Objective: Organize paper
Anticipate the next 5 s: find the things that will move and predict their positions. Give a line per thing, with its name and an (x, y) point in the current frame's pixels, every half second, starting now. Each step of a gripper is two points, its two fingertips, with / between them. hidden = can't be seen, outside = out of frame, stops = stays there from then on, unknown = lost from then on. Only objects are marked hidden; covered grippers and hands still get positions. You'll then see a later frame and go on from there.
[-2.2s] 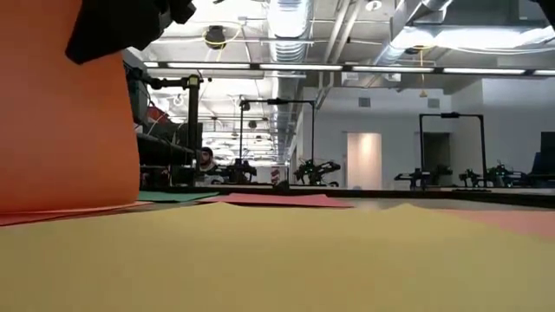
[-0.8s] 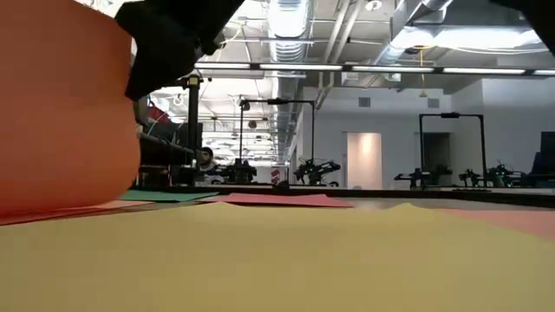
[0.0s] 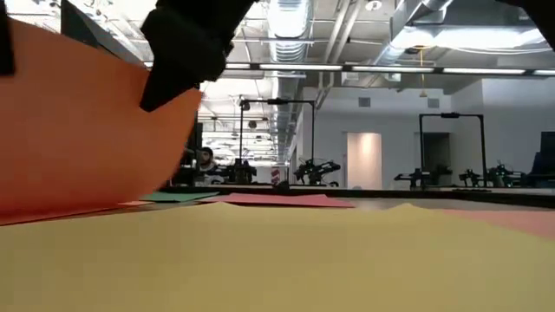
orange paper sheet: (76, 130) (83, 148) (86, 157) (85, 156) (85, 155) (86, 153) (87, 151) (88, 150) (84, 149) (70, 146) (59, 190)
left gripper: (9, 75)/(3, 73) (8, 113)/(3, 111) (5, 135)/(1, 133) outside outside outside (51, 121)/(55, 117) (59, 118)/(64, 114) (70, 113)/(75, 109) (58, 112)/(64, 108) (28, 51)/(35, 46)
right gripper: (146, 110)/(143, 105) (197, 129)/(195, 124) (233, 131)/(232, 126) (247, 103)/(244, 95) (236, 59)/(228, 39) (201, 95)/(184, 63) (174, 126)/(151, 85) (182, 140)/(159, 99) (184, 139)/(173, 111) (180, 134)/(179, 120) (180, 133)/(179, 127)

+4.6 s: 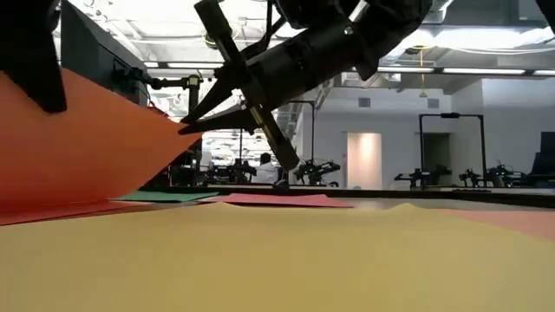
orange paper sheet: (68, 146) (56, 201) (56, 199) (58, 200) (59, 200) (61, 203) (68, 204) (68, 201) (68, 201) (68, 201) (58, 196)
left gripper: (55, 112)/(62, 107) (21, 36)/(28, 31) outside outside outside outside outside outside outside outside outside
right gripper: (179, 133)/(180, 122) (180, 133)/(179, 128) (180, 133)/(178, 129) (181, 133)/(178, 130) (181, 133)/(179, 130) (180, 133)/(178, 130) (186, 145)/(183, 140) (186, 141)/(182, 137) (186, 140)/(182, 136) (186, 140)/(182, 136) (175, 124)/(172, 120)

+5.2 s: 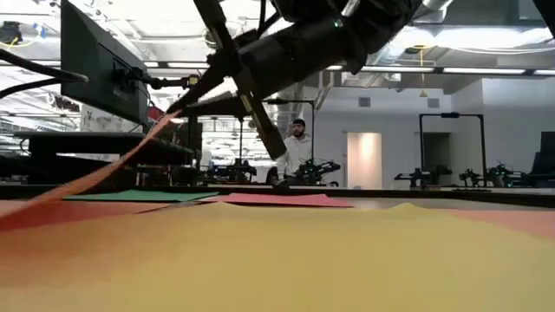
orange paper sheet: (54, 194) (58, 200) (39, 201) (38, 200) (36, 195) (36, 195) (35, 205) (40, 211) (48, 217) stops
right gripper: (170, 116)/(166, 112) (163, 138)/(159, 134) (131, 145)/(127, 141) (130, 145)/(127, 142) (127, 143)/(124, 139) (128, 143)/(124, 139) (140, 155)/(121, 138) (155, 170)/(122, 143) (170, 187)/(133, 159) (180, 179)/(163, 162) (186, 181)/(179, 177)

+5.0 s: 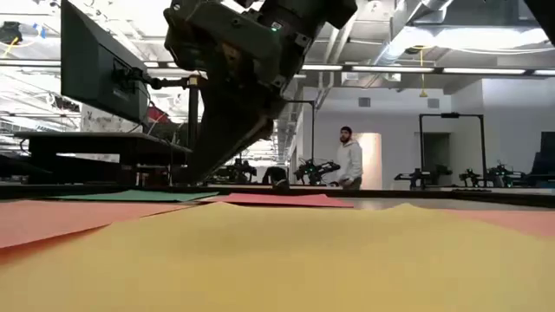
right gripper: (186, 181)/(179, 177) (176, 172)/(170, 168) (166, 164)/(160, 159) (162, 159)/(155, 154) (167, 153)/(160, 149) (193, 166)/(187, 163) (177, 153)/(170, 149) (135, 164)/(126, 160) (108, 206)/(96, 203) (131, 223)/(120, 220) (113, 207)/(103, 203)

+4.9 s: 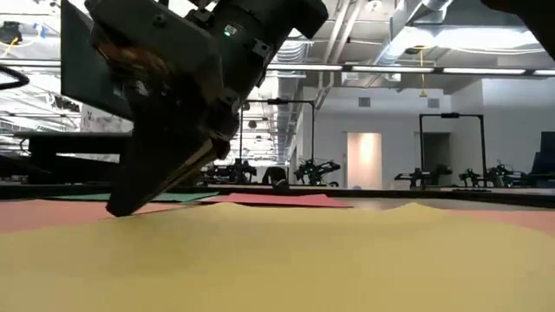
right gripper: (122, 215)/(112, 211) (75, 175)/(66, 169) (71, 180)/(62, 175) (96, 216)/(87, 213) (78, 226)/(69, 223) (59, 228)/(50, 225) (39, 231)/(30, 227) (11, 236)/(2, 230) (9, 208)/(1, 201) (7, 179)/(0, 172) (4, 207)/(0, 200)

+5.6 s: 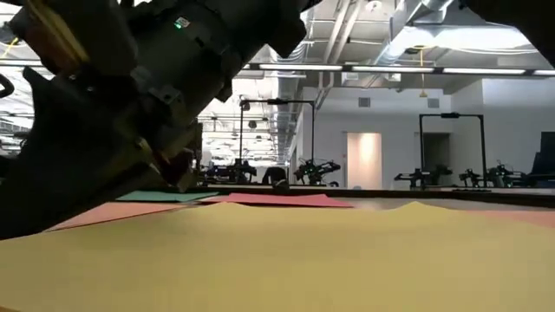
right gripper: (0, 240)/(0, 233) (0, 244)/(0, 237) (0, 91)/(0, 82) (131, 126)/(124, 121) (178, 167)/(172, 164) (180, 184)/(174, 181) (179, 185)/(172, 183) (179, 185)/(172, 183) (182, 175)/(175, 172) (185, 181)/(178, 177) (186, 198)/(179, 194)

